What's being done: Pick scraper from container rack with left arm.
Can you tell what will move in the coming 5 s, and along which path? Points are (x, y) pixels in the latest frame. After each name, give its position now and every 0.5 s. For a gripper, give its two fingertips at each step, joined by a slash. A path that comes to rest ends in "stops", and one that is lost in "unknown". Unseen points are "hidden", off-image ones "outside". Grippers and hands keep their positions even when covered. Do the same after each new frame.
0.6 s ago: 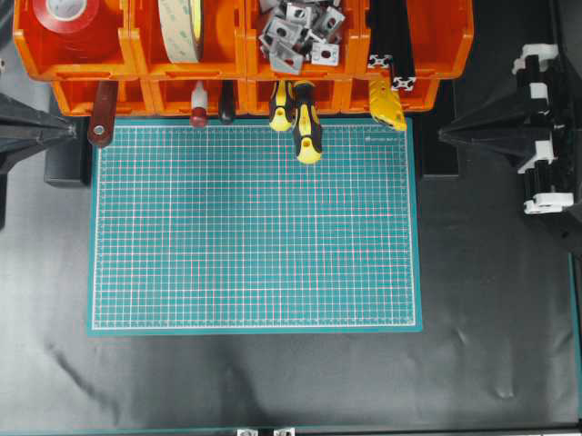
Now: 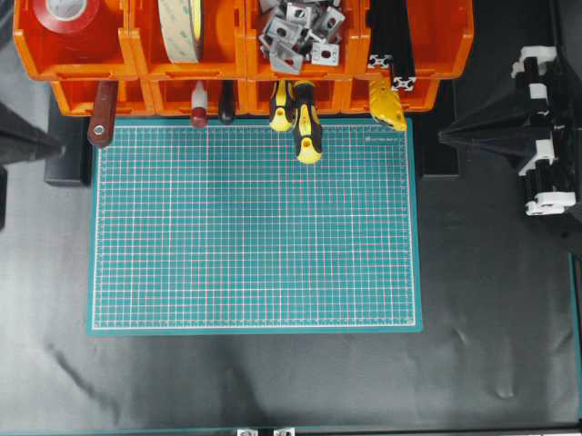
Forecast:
scraper with wooden handle: (106, 80) (106, 80) (106, 80) (106, 80) (107, 80) (108, 79) (110, 79) (110, 89) (108, 141) (122, 182) (195, 190)
robot's left gripper: (62, 142)/(61, 149) (76, 166)/(76, 173) (81, 159)/(82, 165) (96, 163)/(102, 190) (100, 122)/(109, 184) (86, 94)/(97, 157) (97, 93)/(107, 154) (109, 109)/(114, 137) (86, 126)/(92, 147) (104, 242)/(105, 264) (232, 253)/(224, 267)
robot's right gripper: (444, 140)/(443, 129) (444, 141)/(443, 131) (444, 145)/(443, 135) (459, 153)/(458, 143) (466, 158)/(465, 147) (466, 158)/(465, 148) (466, 159)/(464, 149) (467, 159)/(465, 149) (469, 158)/(467, 148) (475, 156)/(473, 146) (475, 158)/(474, 148)

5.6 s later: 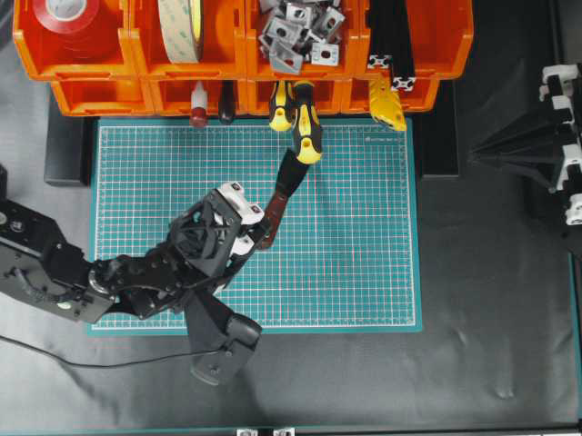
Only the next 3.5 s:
scraper with wooden handle: (281, 198) (289, 208) (285, 219) (278, 230) (274, 236) stops
robot's left gripper: (272, 226)/(263, 239) (277, 232)/(268, 245) (280, 218)/(254, 265) (223, 232)/(223, 297) (172, 236)/(179, 305) (86, 186)/(88, 255) (30, 143)/(21, 214) (21, 141)/(7, 216)
robot's right gripper: (476, 159)/(474, 150) (476, 160)/(474, 150) (476, 159)/(474, 150) (475, 159)/(474, 150) (476, 158)/(474, 149) (477, 158)/(476, 148) (482, 151)/(481, 141) (486, 144)/(485, 134)

